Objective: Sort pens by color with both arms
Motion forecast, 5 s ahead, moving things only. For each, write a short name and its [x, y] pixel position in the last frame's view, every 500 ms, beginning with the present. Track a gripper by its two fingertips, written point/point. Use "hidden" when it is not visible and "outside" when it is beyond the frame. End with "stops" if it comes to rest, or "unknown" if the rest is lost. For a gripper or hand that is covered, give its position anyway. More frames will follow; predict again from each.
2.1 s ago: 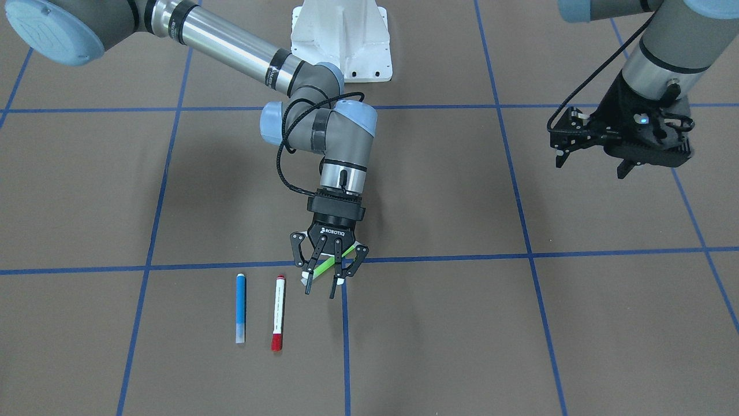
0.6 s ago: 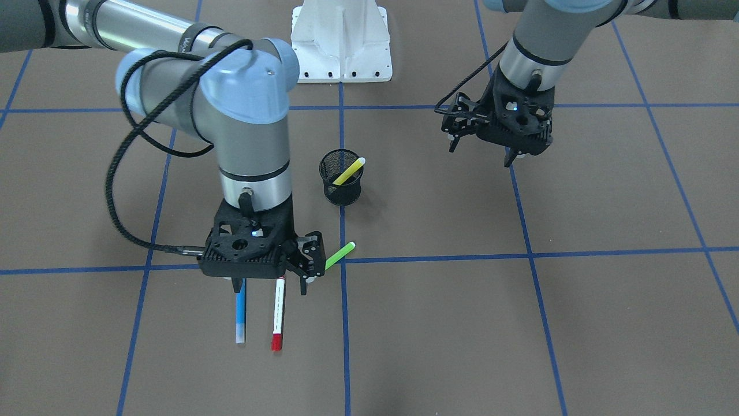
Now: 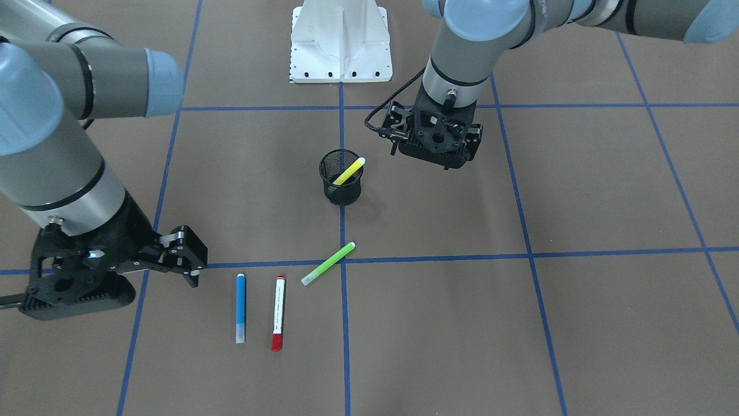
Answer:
robot's left gripper: [444, 166]/[396, 153] [414, 161]/[368, 148] [388, 166]/[351, 155] [374, 161]/[351, 155] [370, 159]/[348, 153] [372, 162]/[350, 156] [372, 164]/[351, 158] [370, 170]/[349, 164] stops
robot's right gripper: [196, 282]/[129, 293] [128, 259]/[55, 277] [119, 257]/[46, 276] stops

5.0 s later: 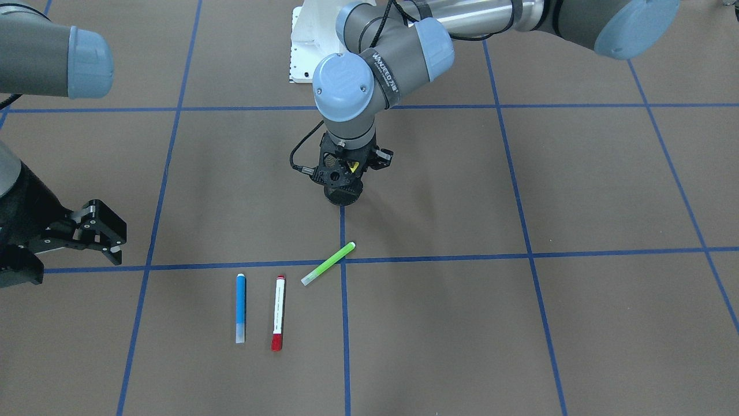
robot's left gripper: [367, 168]/[354, 165] [365, 167]/[353, 164] [361, 156]/[353, 153] [368, 154]/[348, 149] [377, 159]/[345, 149] [373, 163]/[349, 156] stops

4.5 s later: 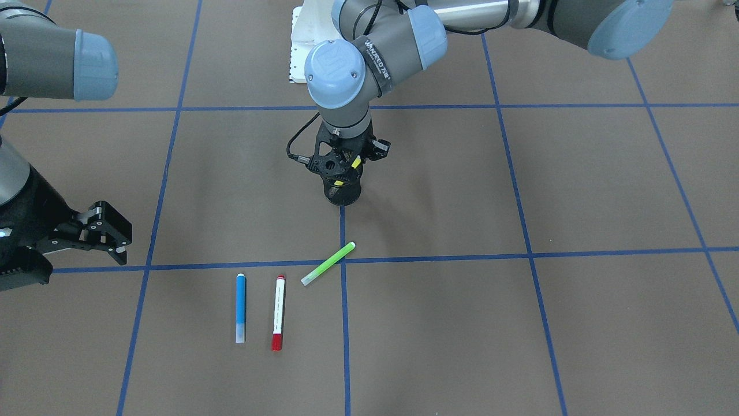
yellow highlighter pen: [345, 176] [343, 170] [340, 164] [344, 190] [349, 223] [354, 257] [359, 279] [362, 297] [366, 315] stops
robot's left gripper: [365, 160]/[354, 157] [361, 157]/[353, 155] [356, 145]/[348, 142] [359, 123]/[350, 120] [361, 145]/[351, 142] [367, 209]/[357, 208] [369, 290]/[360, 291] [371, 292]/[362, 293] [378, 283]/[364, 284] [394, 270]/[351, 270] [453, 249]/[405, 244]
robot's right gripper: [123, 259]/[52, 277] [123, 259]/[52, 277] [124, 259]/[53, 277] [125, 259]/[53, 276] [125, 259]/[53, 277] [124, 260]/[53, 277] [125, 259]/[54, 277] [126, 259]/[54, 277] [125, 259]/[54, 277] [126, 260]/[54, 279] [96, 258]/[24, 278]

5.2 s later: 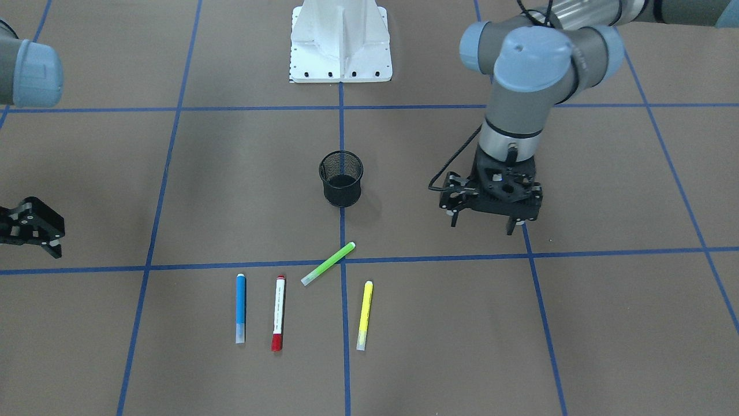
robot's left gripper: [509, 232]/[459, 224] [666, 215]/[608, 202] outside/[735, 172] outside outside outside stops
robot's right gripper: [55, 253]/outside outside outside outside outside stops

